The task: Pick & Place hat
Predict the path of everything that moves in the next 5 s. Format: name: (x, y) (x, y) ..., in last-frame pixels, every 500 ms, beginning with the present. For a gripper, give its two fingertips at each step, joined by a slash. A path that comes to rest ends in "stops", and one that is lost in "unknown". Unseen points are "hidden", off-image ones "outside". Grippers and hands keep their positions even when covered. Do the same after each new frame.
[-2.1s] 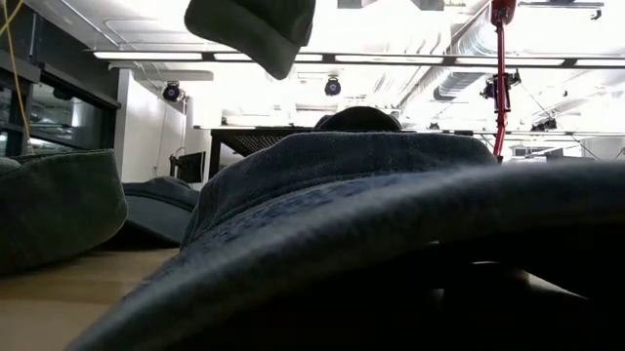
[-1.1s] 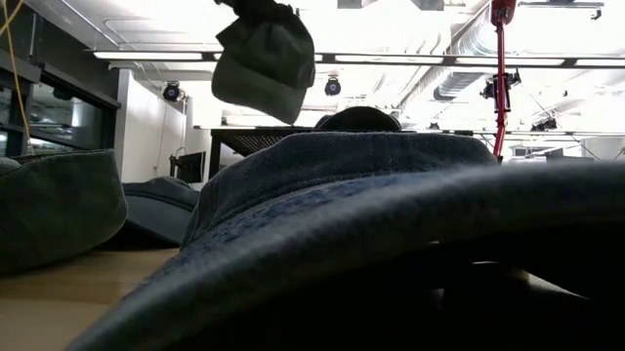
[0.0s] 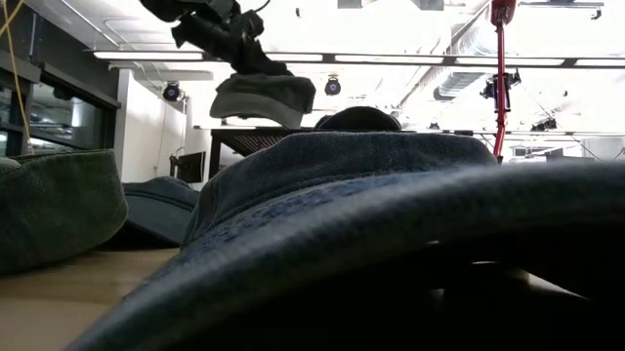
olive green cap: (264, 99) (268, 107) (270, 113) stops
left gripper: (289, 82)/(294, 79) (291, 98)/(296, 96) (293, 105)/(298, 102) (292, 106)/(297, 103) (291, 107)/(297, 103) (289, 104)/(296, 100) (288, 98)/(296, 93) (284, 75)/(294, 70) (268, 47)/(276, 39) (250, 35)/(257, 22) (238, 19)/(245, 7)
right gripper: outside outside outside outside outside outside outside outside outside (405, 65)/(411, 69) (395, 106)/(403, 112)

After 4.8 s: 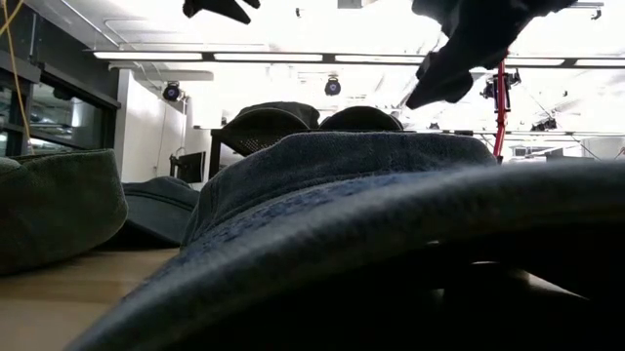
blue denim cap: (376, 242) (376, 242) (376, 242) (376, 242) (374, 242) (372, 242) (377, 237) (388, 189) (393, 89) (400, 32) (391, 14)
left gripper: (250, 22)/(259, 8) (219, 13)/(225, 5) outside outside outside outside outside outside outside outside outside
right gripper: (405, 103)/(412, 109) (379, 110)/(388, 116) (369, 134)/(392, 139) (370, 179)/(403, 183) (376, 192)/(397, 194) (382, 191)/(393, 193) (387, 167)/(396, 169) (393, 146)/(402, 147) outside outside outside

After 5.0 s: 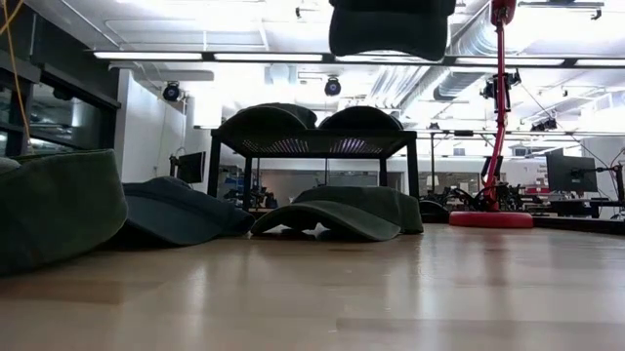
blue denim cap: (391, 14) (373, 27) (371, 33) (368, 41) (365, 50) (363, 56) (365, 52) (366, 50) (363, 53) (360, 63) (355, 83)
right gripper: outside outside outside outside outside (366, 6)/(372, 8) (368, 3)/(373, 5) (369, 0)/(375, 2) (367, 3)/(373, 5) (365, 18)/(371, 20) (359, 48)/(364, 50)

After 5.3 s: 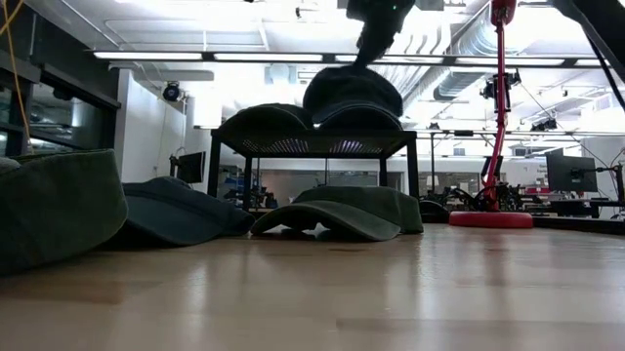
blue denim cap: (353, 95) (355, 102) (355, 103) stops
left gripper: outside outside outside outside (248, 5)/(253, 1) (229, 30)/(239, 21) (239, 64)/(244, 60) (254, 112)/(263, 106) (269, 160)/(281, 151) (280, 202)/(294, 187) (285, 224)/(295, 201)
right gripper: (353, 68)/(359, 70) (360, 85)/(367, 86) (359, 84)/(370, 86) (358, 84)/(372, 86) (358, 54)/(364, 58) (363, 9)/(369, 23) outside outside outside outside outside

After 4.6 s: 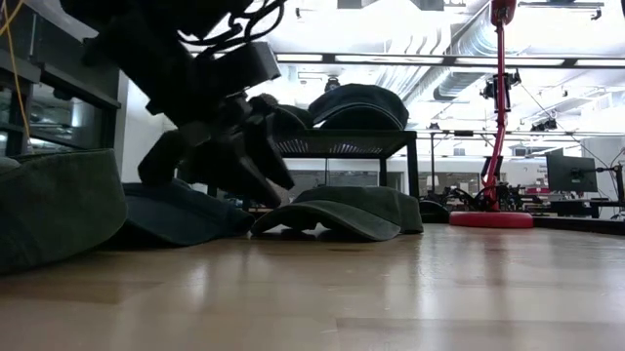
olive green cap: (342, 213) (346, 213) (353, 210) (347, 211) (336, 206) (337, 129) (358, 41) (366, 4) (367, 3) (368, 9) (370, 15)
olive green cap: (51, 209) (51, 209) (51, 209) (35, 205) (18, 203) stops
left gripper: (278, 206)/(292, 186) (286, 229)/(296, 205) (311, 194)/(317, 186) (278, 188)/(285, 179) (242, 167)/(250, 156) (254, 63)/(265, 54) outside outside outside outside outside

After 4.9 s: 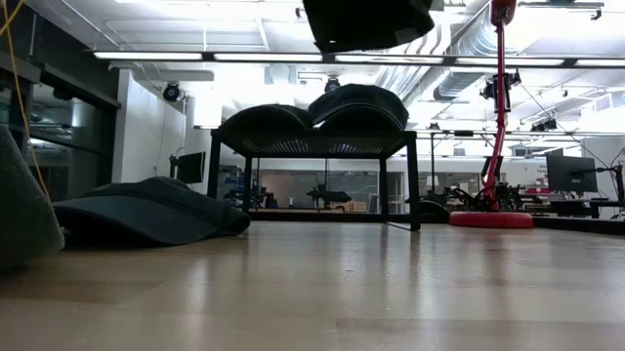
olive green cap: (367, 16) (383, 12) (394, 8) (393, 9) (393, 9) (393, 9) (393, 16) (390, 26) (387, 31) hidden hidden

